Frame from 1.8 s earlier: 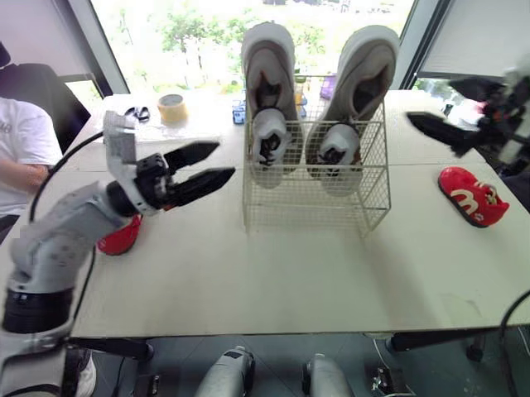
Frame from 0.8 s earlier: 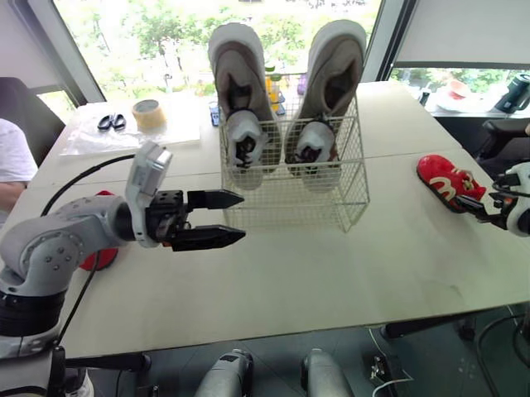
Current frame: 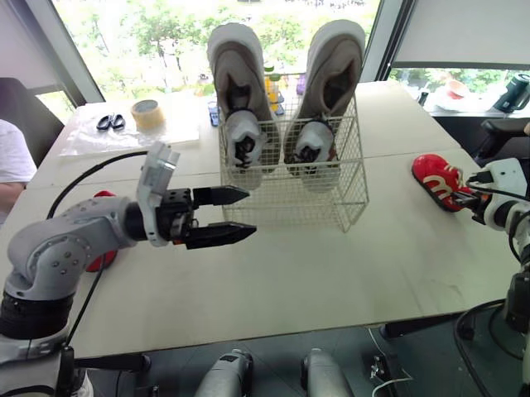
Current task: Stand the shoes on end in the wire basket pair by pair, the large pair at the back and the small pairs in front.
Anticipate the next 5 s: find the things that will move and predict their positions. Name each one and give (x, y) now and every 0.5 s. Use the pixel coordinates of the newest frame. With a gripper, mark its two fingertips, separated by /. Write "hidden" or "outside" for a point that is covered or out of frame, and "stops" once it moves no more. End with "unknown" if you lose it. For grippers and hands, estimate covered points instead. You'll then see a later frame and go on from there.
small red shoe with cream laces: (445, 182) (455, 79) (322, 105) (269, 106) (259, 112) (258, 132) (264, 126) (275, 66) (277, 59) (276, 72) (316, 120)
left gripper: (250, 194)/(258, 228) (234, 148)/(248, 165) (230, 133)/(236, 143) (226, 134)/(228, 141) (223, 143)/(224, 149) (225, 139)/(223, 144) (228, 124)/(223, 130) (233, 81)/(231, 91) (238, 77)/(236, 87) (240, 91)/(239, 101) (229, 135)/(232, 142)
right gripper: (452, 196)/(464, 188) (470, 108)/(484, 103) (365, 134)/(375, 116) (323, 133)/(331, 108) (311, 132)/(316, 109) (304, 148)/(309, 119) (321, 139)/(327, 111) (339, 76)/(354, 71) (291, 55)/(310, 57) (289, 50)/(303, 51) (328, 107)/(338, 89)

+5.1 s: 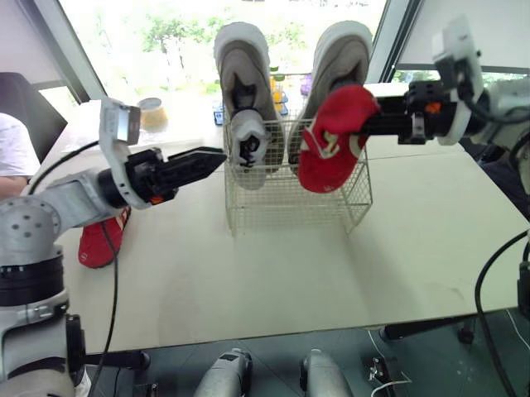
small red shoe with cream laces: (335, 138) (335, 179) (330, 183) (334, 184) (339, 186) (344, 187) (350, 188) (351, 188) (347, 186) (349, 187) (351, 188)
small red shoe with cream laces: (105, 227) (105, 227) (106, 226) (106, 226) (107, 225) (107, 225) (119, 217) (157, 154) (208, 97) (258, 137) (272, 155)
left gripper: (223, 151)/(227, 157) (223, 156)/(229, 162) (222, 150)/(229, 154) (179, 173)/(182, 177) (136, 195)/(136, 200) (94, 218)/(89, 222) (115, 213)/(111, 220) (151, 152)/(147, 158) (190, 99)/(198, 109) (230, 138)/(244, 144) (244, 157)/(259, 163)
right gripper: (349, 128)/(358, 105) (346, 175)/(349, 152) (335, 181)/(341, 158) (320, 179)/(327, 144) (306, 176)/(312, 130) (291, 174)/(297, 116) (296, 174)/(307, 116) (295, 174)/(307, 117) (291, 170)/(301, 114) (290, 171)/(300, 117) (294, 170)/(305, 116)

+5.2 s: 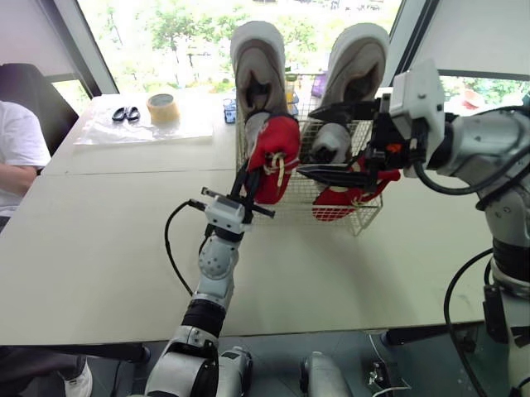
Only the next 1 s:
small red shoe with cream laces: (274, 159) (256, 179) (257, 183)
left gripper: (248, 160)/(262, 167) (208, 174)/(241, 197) (182, 189)/(214, 214)

